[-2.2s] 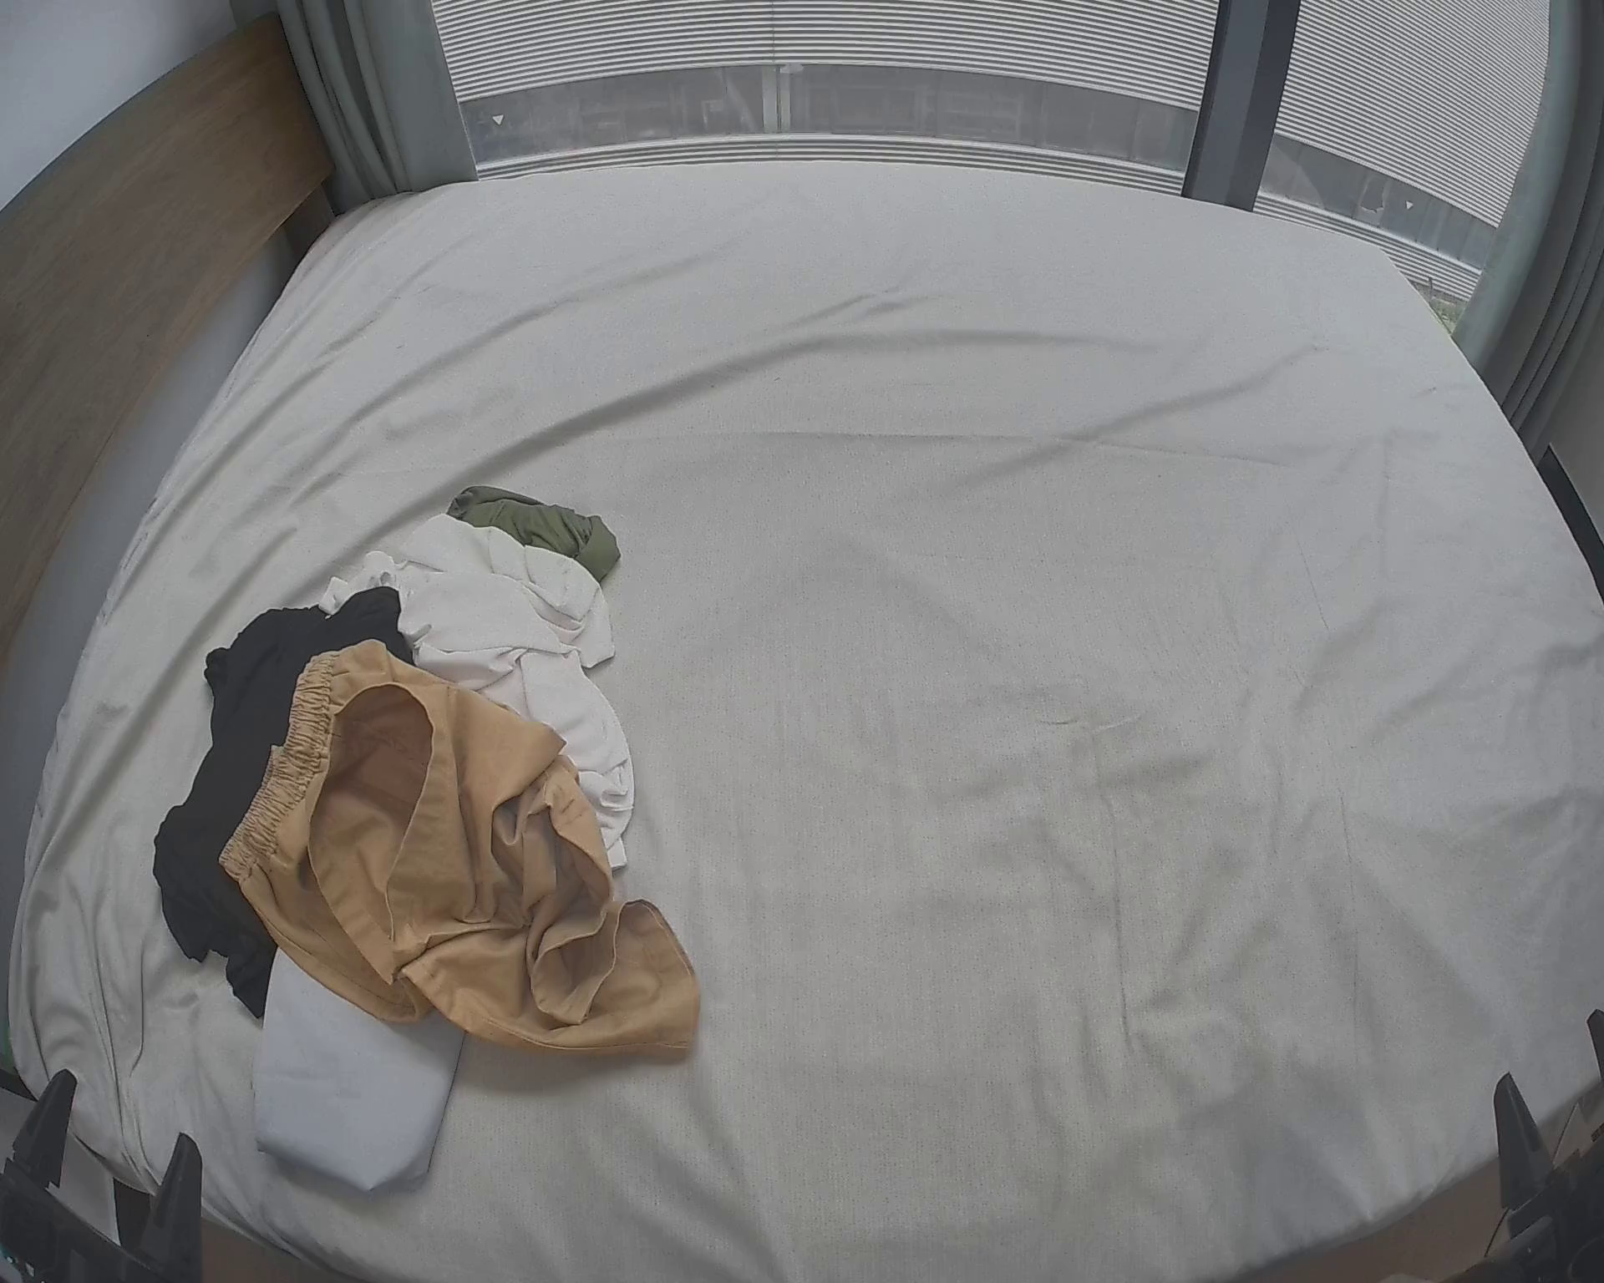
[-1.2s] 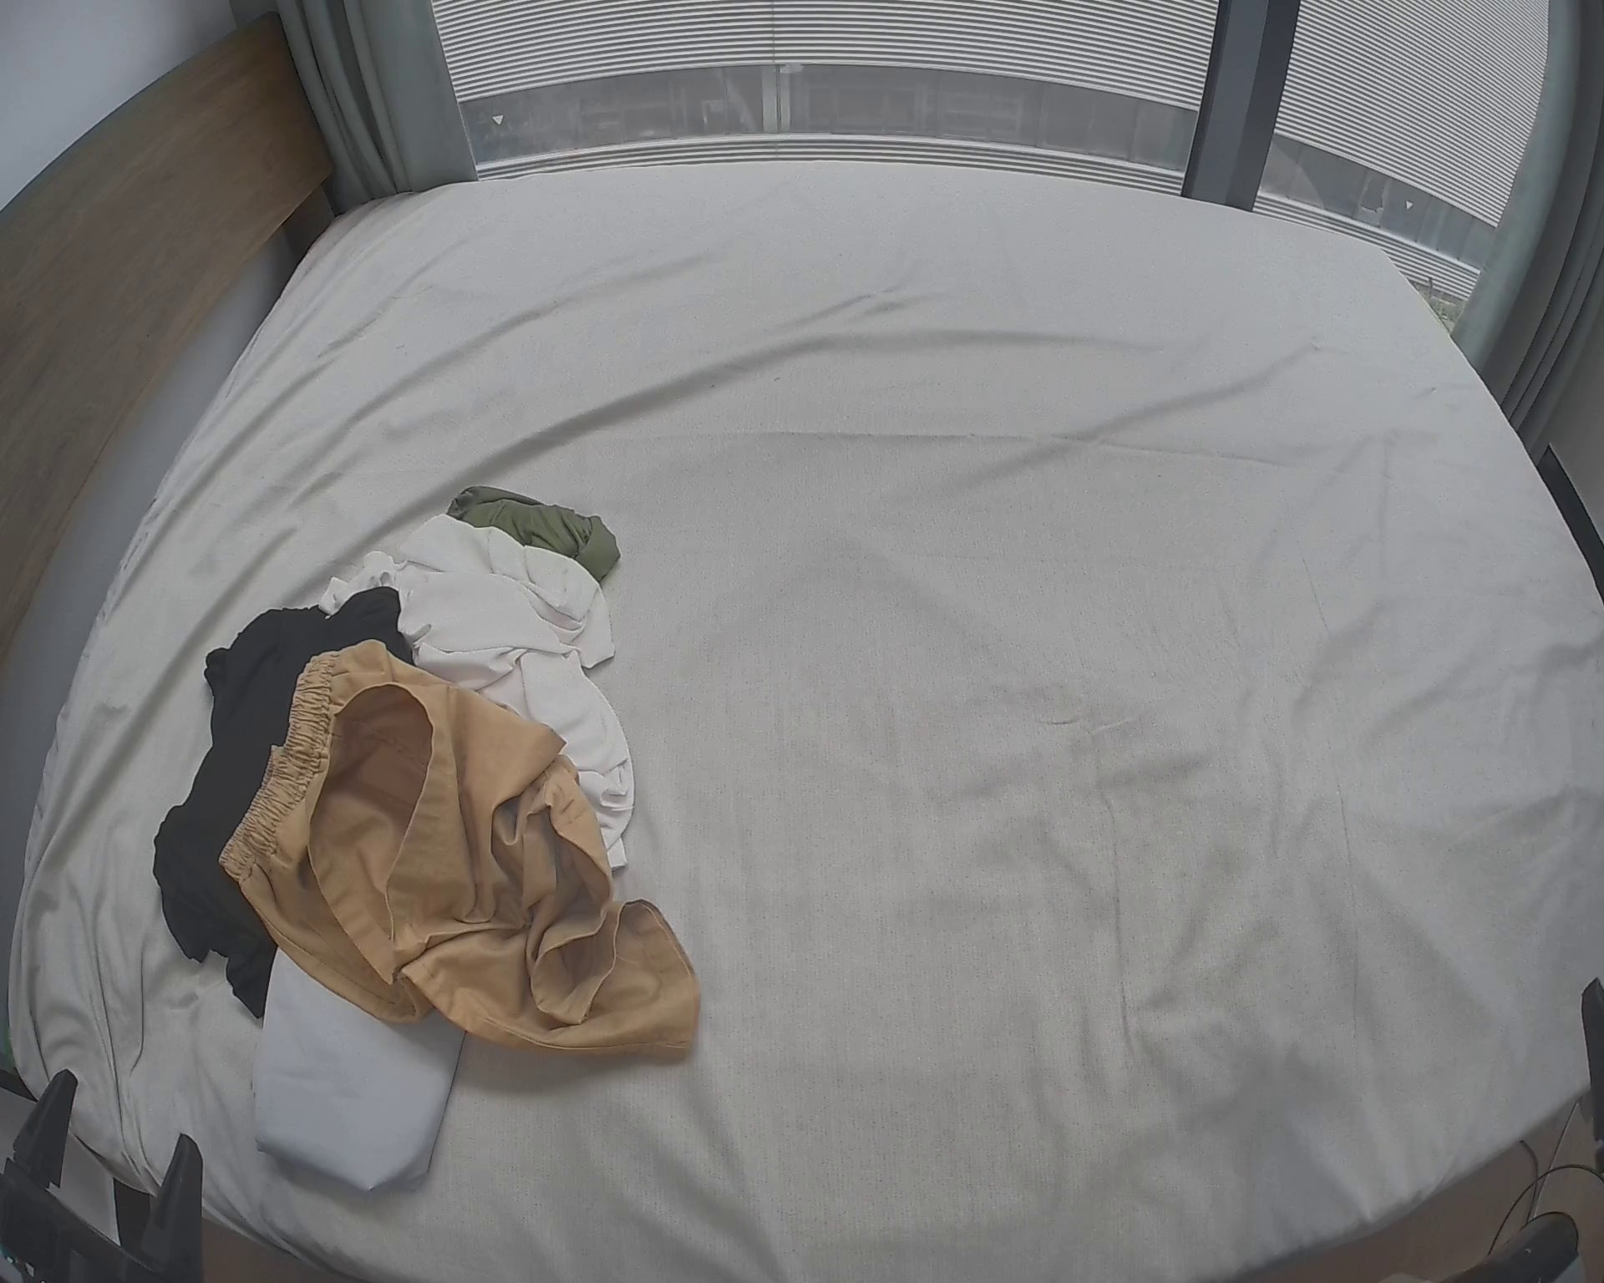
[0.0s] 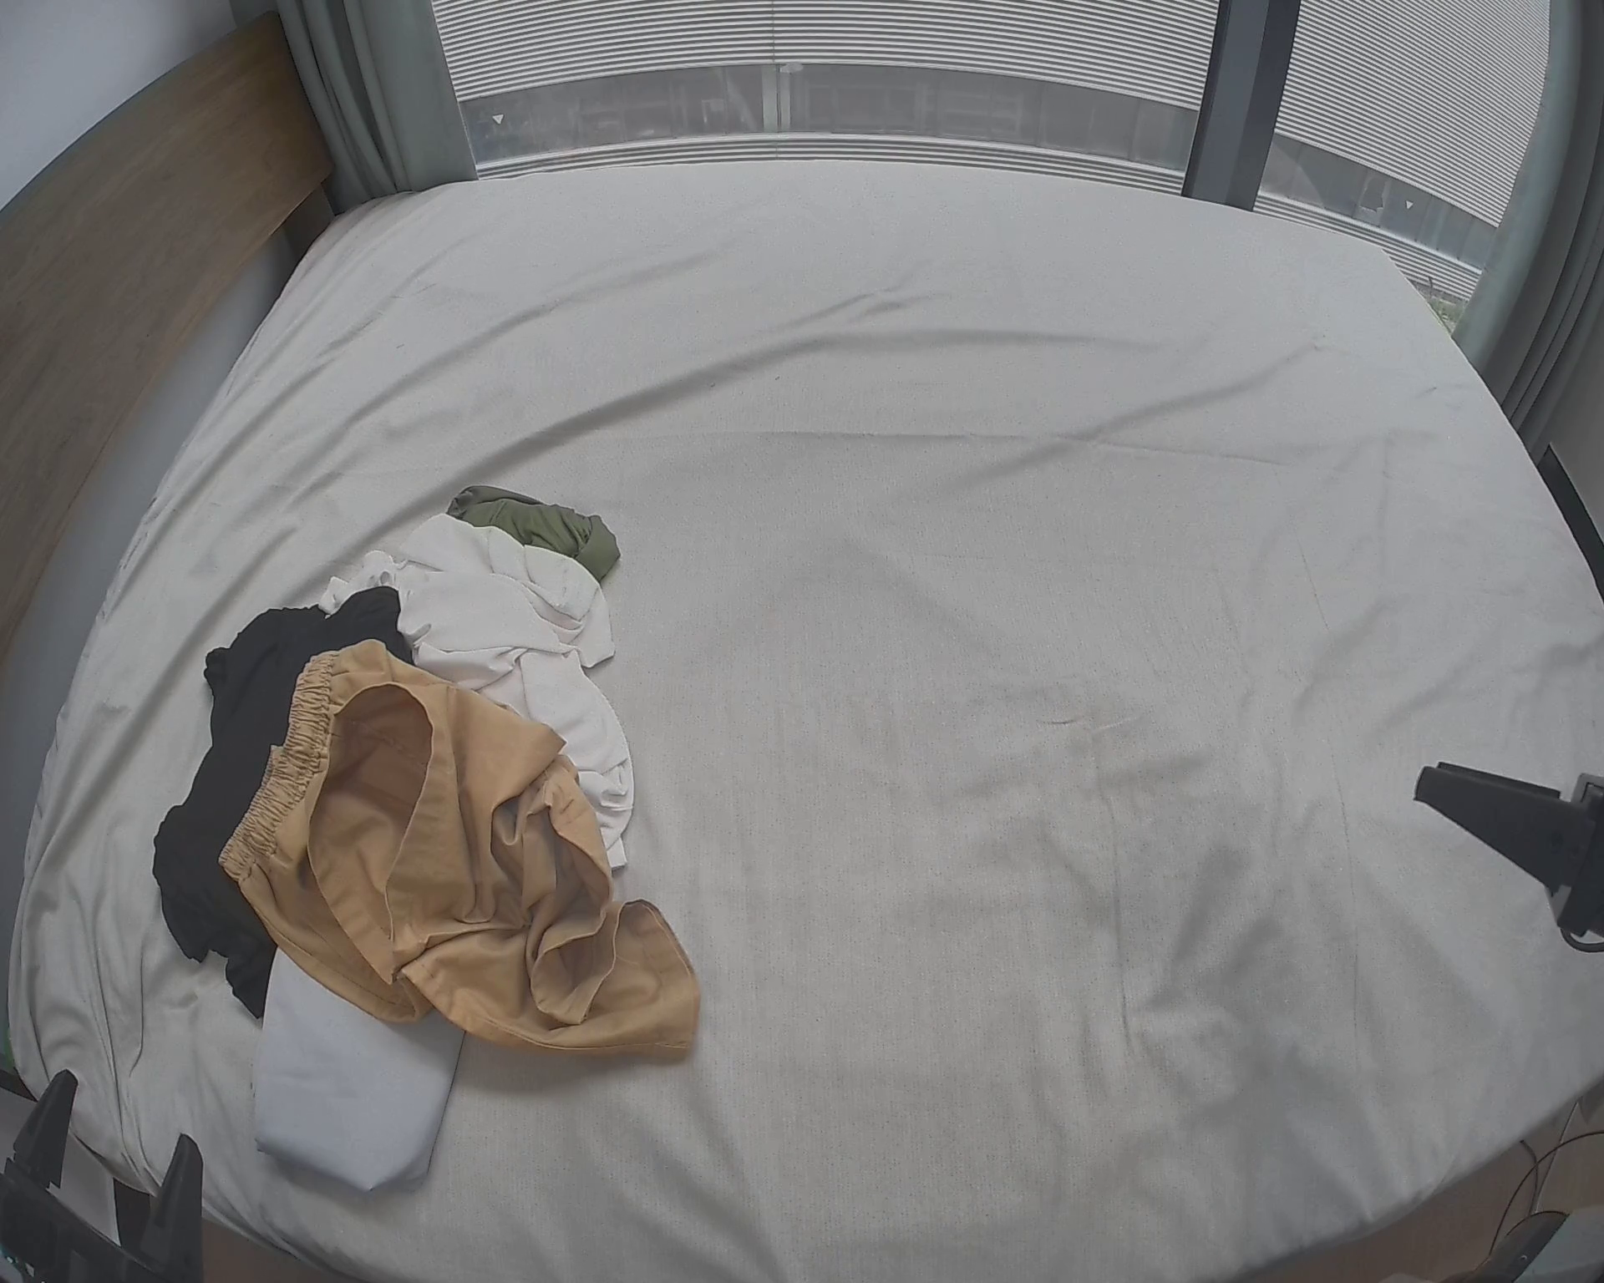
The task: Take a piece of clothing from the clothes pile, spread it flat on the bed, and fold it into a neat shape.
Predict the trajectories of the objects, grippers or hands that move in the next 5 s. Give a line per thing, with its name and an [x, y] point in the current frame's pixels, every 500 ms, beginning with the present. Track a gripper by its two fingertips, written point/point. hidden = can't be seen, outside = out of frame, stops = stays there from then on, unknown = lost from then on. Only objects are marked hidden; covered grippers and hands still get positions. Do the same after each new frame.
robot's right gripper: [1418, 764]/[1436, 759] [1268, 749]/[1306, 746] [1066, 787]/[1142, 773] [866, 876]/[972, 850] [733, 946]/[851, 916] [655, 988]/[773, 965] [608, 1026]/[723, 1006] [595, 1028]/[709, 1015] [584, 1017]/[680, 1010] [672, 1031]/[678, 1031] [746, 1009]/[752, 1009]

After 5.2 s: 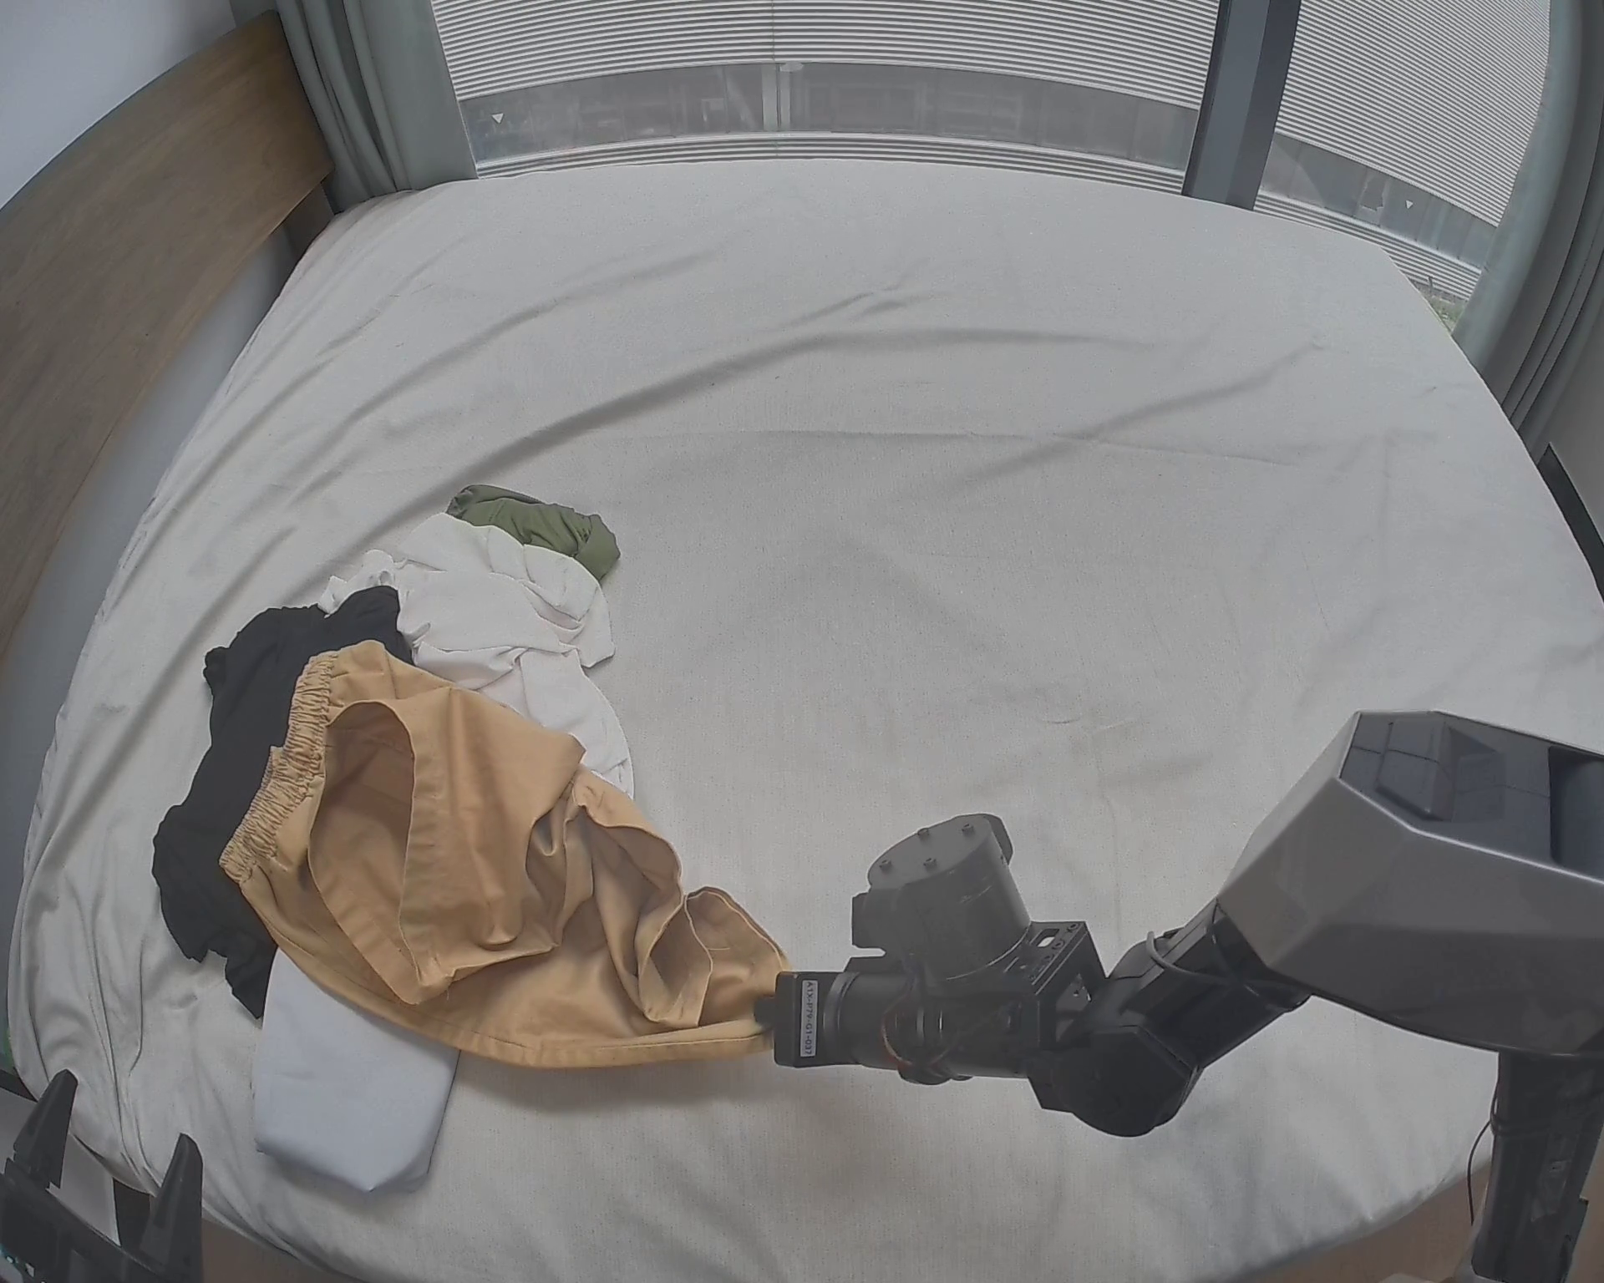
tan drawstring shorts: [481, 877] [534, 880] [586, 884] [657, 901] [726, 923] [781, 944] [832, 964] [882, 985] [922, 1000] [942, 1007] [940, 1007]
robot's right gripper: [760, 995]/[766, 995] [823, 986]/[829, 986] [908, 969]/[914, 969] [984, 982]/[990, 982] [1067, 998]/[1072, 998] [1135, 1017]/[1140, 1017] [1182, 1024]/[1187, 1024] [1232, 1039]/[1236, 1039] [1268, 1057]/[1273, 1056] [1284, 1061]/[1289, 1061] [1244, 1045]/[1335, 1042]

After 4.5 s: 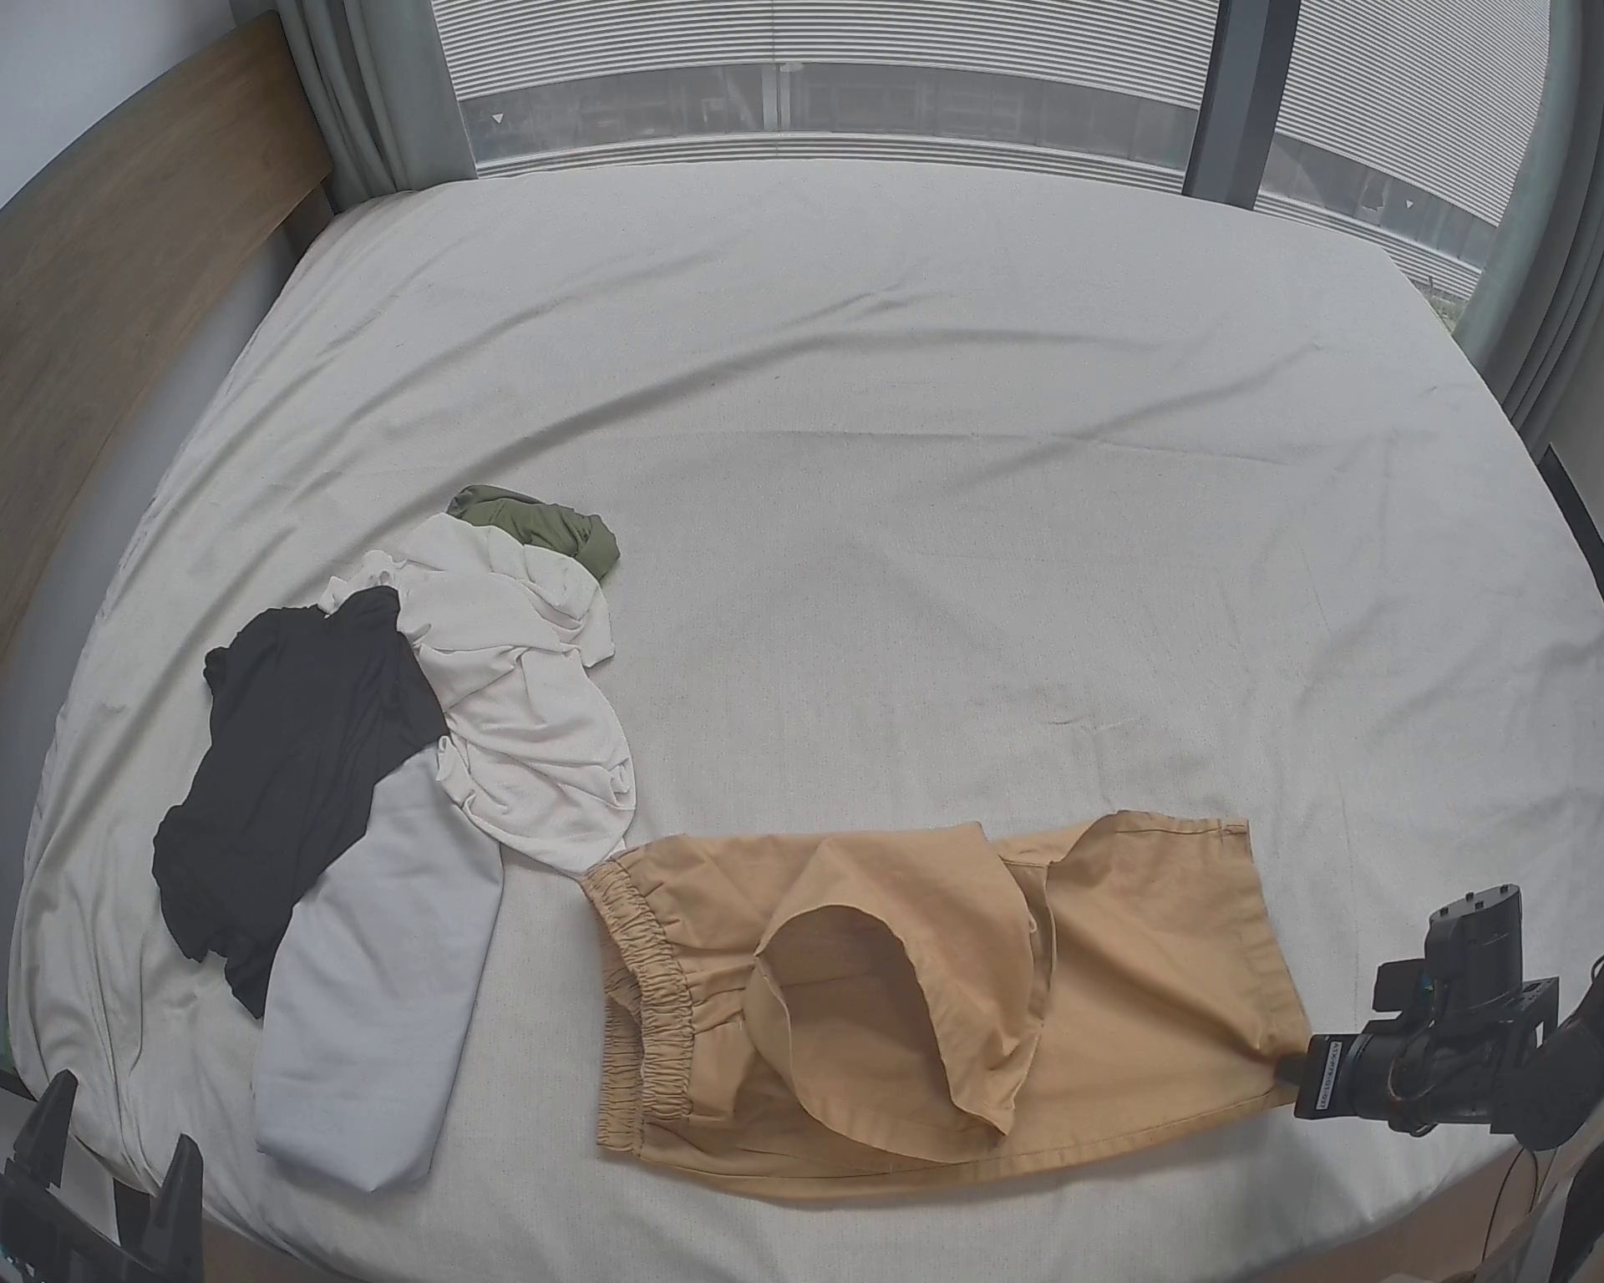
robot's right gripper: [1284, 1061]/[1289, 1061] [1244, 1045]/[1335, 1042] [1205, 1041]/[1293, 1002] [1089, 1029]/[1181, 960] [961, 1018]/[1064, 941] [834, 1036]/[949, 957] [728, 1055]/[848, 978] [682, 1061]/[800, 989] [807, 986]/[812, 983] [997, 957]/[1001, 955] [1135, 932]/[1139, 930]

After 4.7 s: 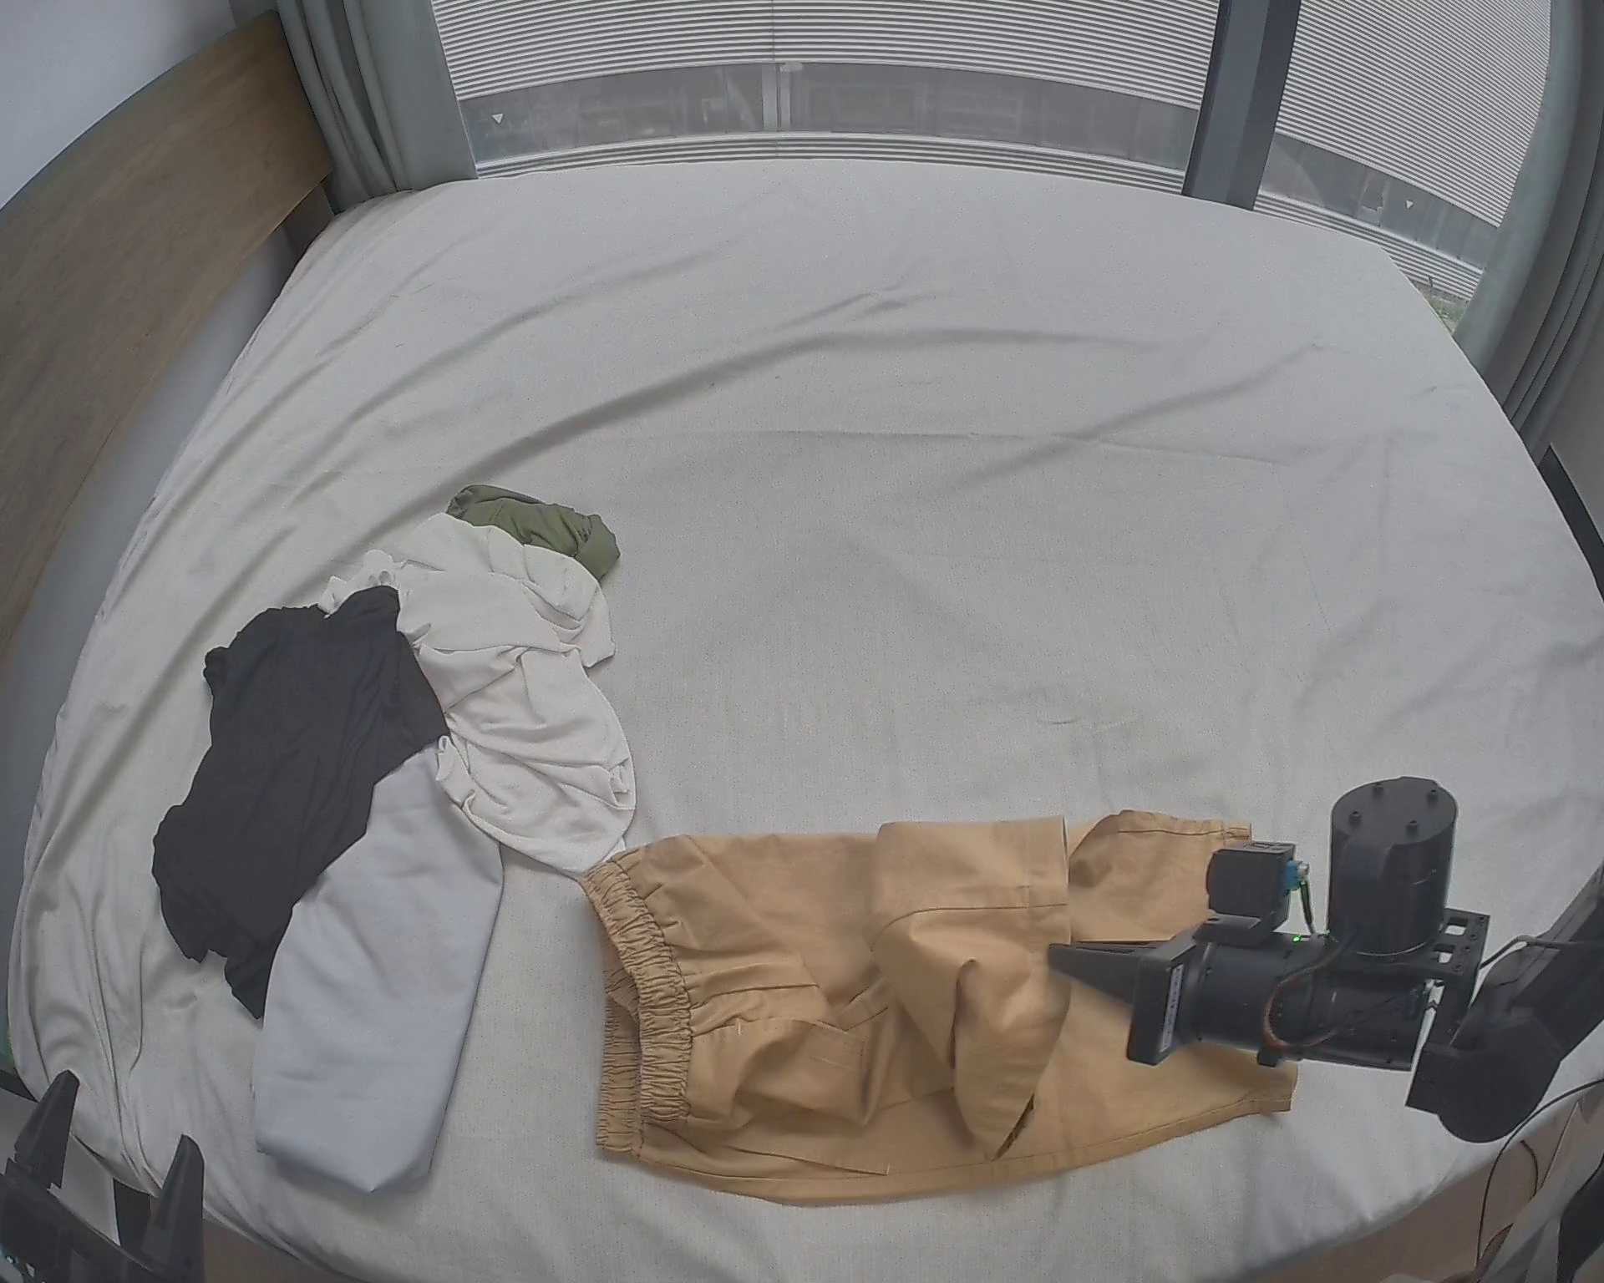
robot's right gripper: [1064, 940]/[1068, 938] [1137, 933]/[1140, 931] [994, 1008]/[1007, 993] [775, 1082]/[869, 995] [714, 1058]/[813, 988] [729, 1027]/[825, 965] [777, 979]/[795, 969] [838, 969]/[843, 966] [1039, 919]/[1043, 917] [1168, 892]/[1171, 891] [1233, 860]/[1235, 858]

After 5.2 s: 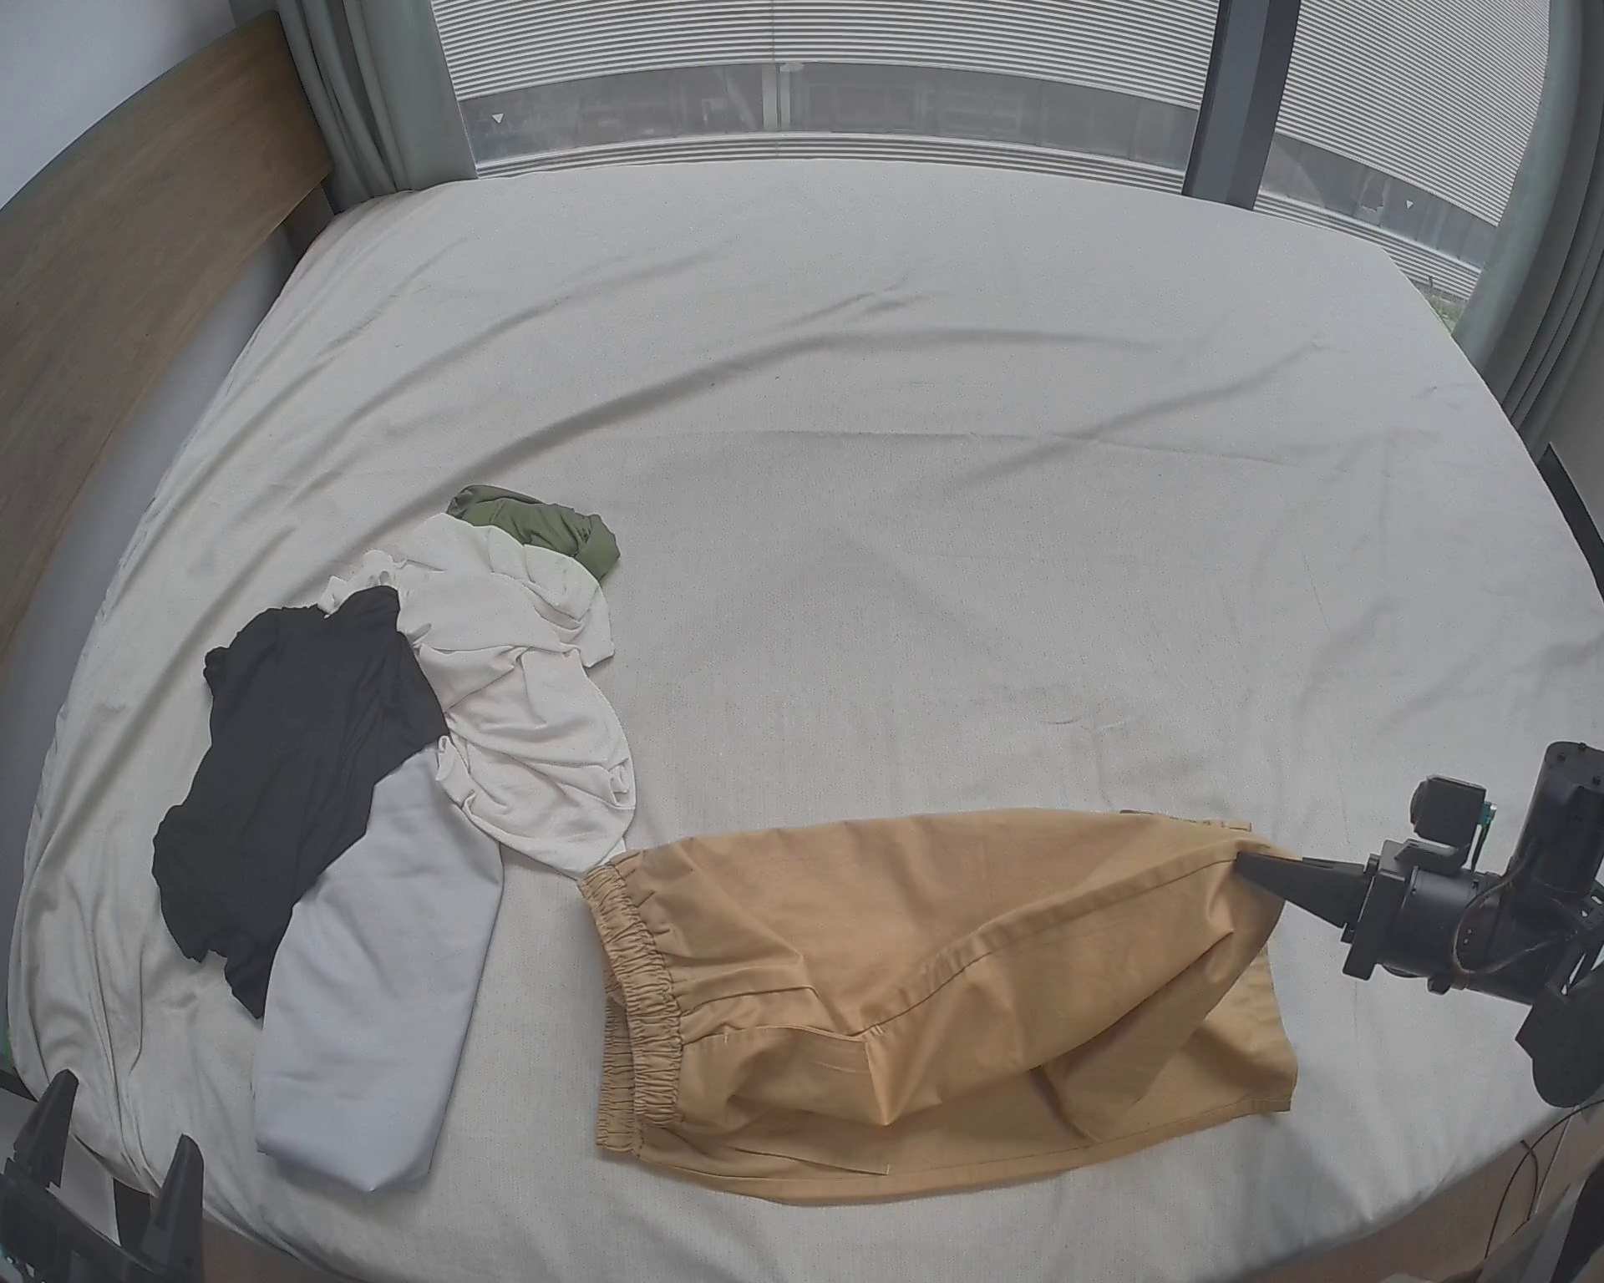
robot's left gripper: [72, 1072]/[185, 1138] [67, 1064]/[181, 1136] outside/[0, 970] [79, 733]/[100, 798] [299, 861]/[353, 901] [387, 845]/[464, 882] [494, 912]/[580, 936] [558, 967]/[649, 990] [599, 967]/[690, 992] [622, 1012]/[713, 1038] [668, 1010]/[759, 1038]

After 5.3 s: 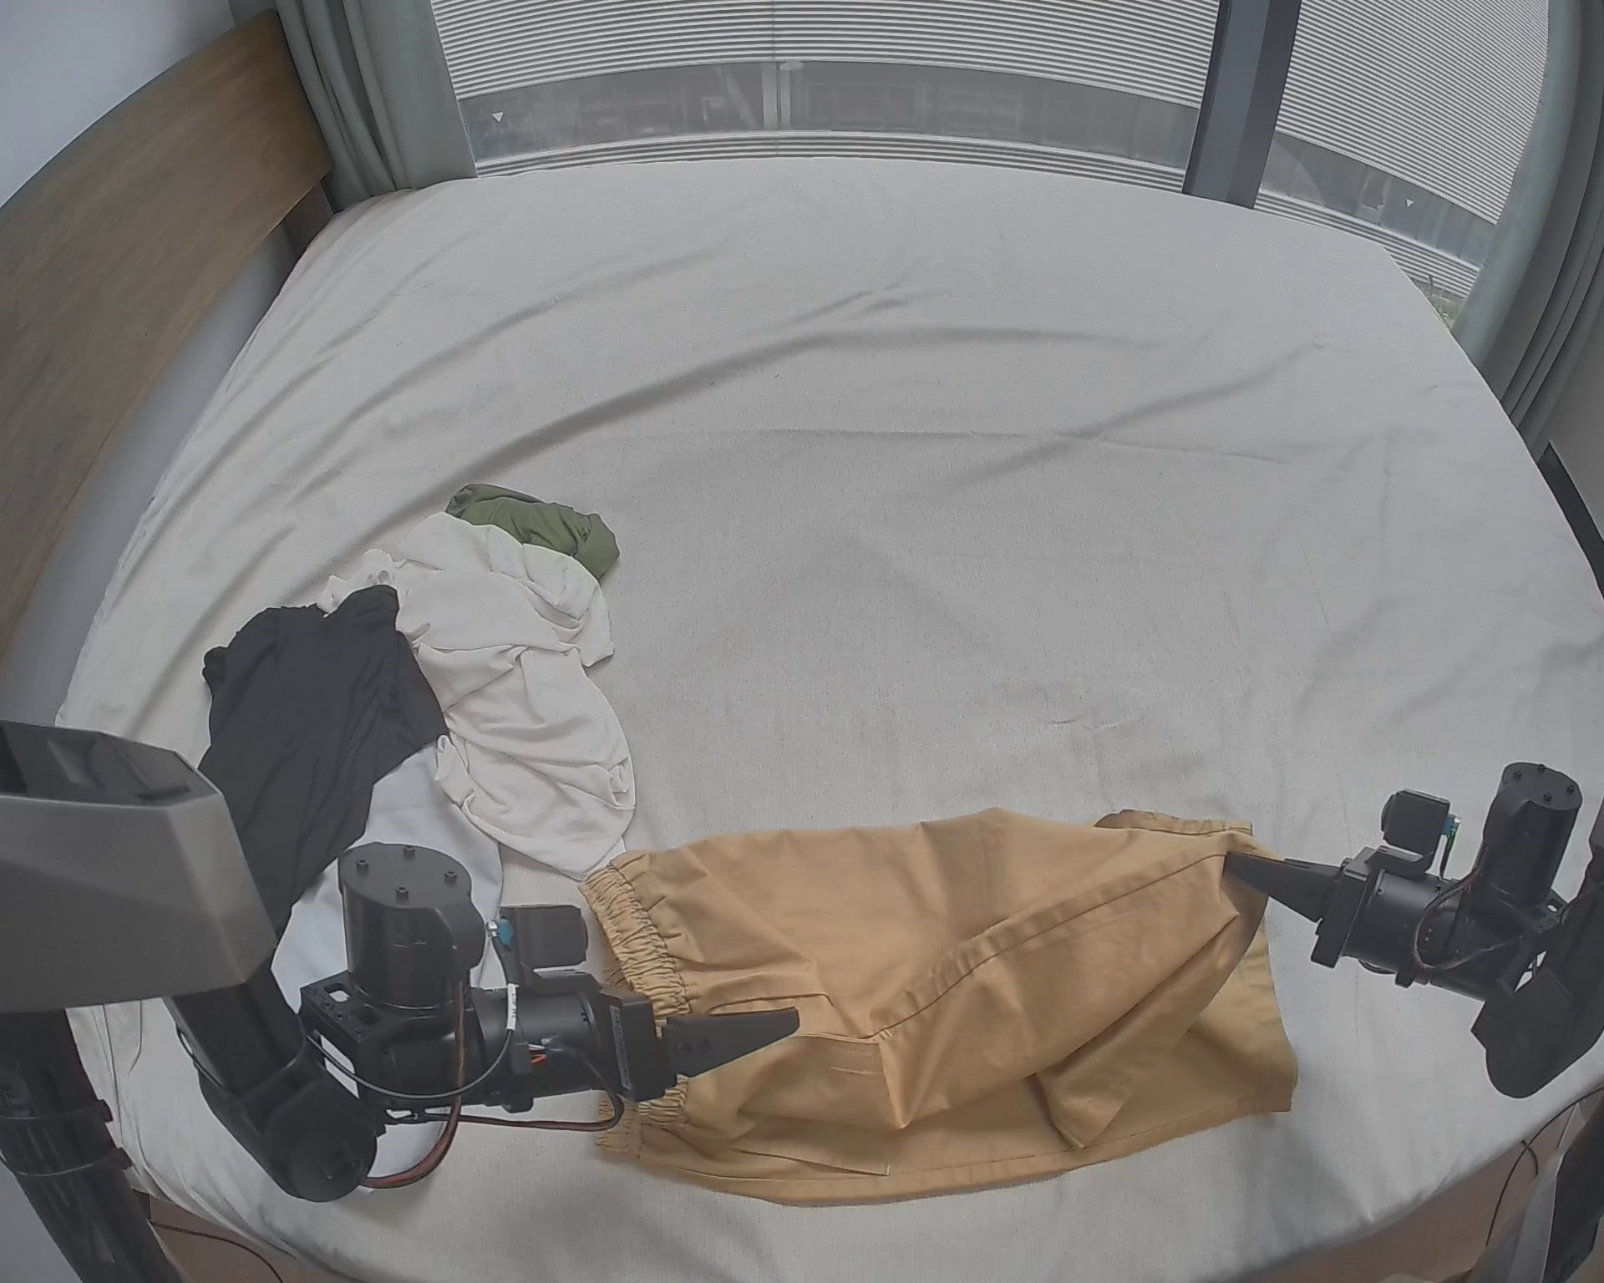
tan drawstring shorts: [940, 1002] [940, 1000] [940, 997] [940, 992] [942, 972] [946, 947] [948, 923] [951, 901] [954, 885] [952, 875] [950, 869]
robot's left gripper: [705, 997]/[795, 1016] [733, 1005]/[826, 1027] [775, 995]/[781, 996] [776, 879]/[781, 879] [760, 818]/[766, 818] [715, 746]/[721, 745] [690, 716]/[695, 716] [662, 672]/[667, 672] [646, 656]/[651, 656] [626, 651]/[630, 650] [615, 656]/[619, 656]
robot's right gripper: [1232, 853]/[1234, 852] [1231, 855]/[1233, 854] [1231, 855]/[1233, 854] [1237, 831]/[1239, 830] [1270, 768]/[1272, 768] [1292, 726]/[1294, 725] [1326, 669]/[1327, 668] [1350, 639]/[1351, 639] [1382, 602]/[1383, 603] [1387, 575]/[1389, 575] [1377, 569]/[1378, 569]

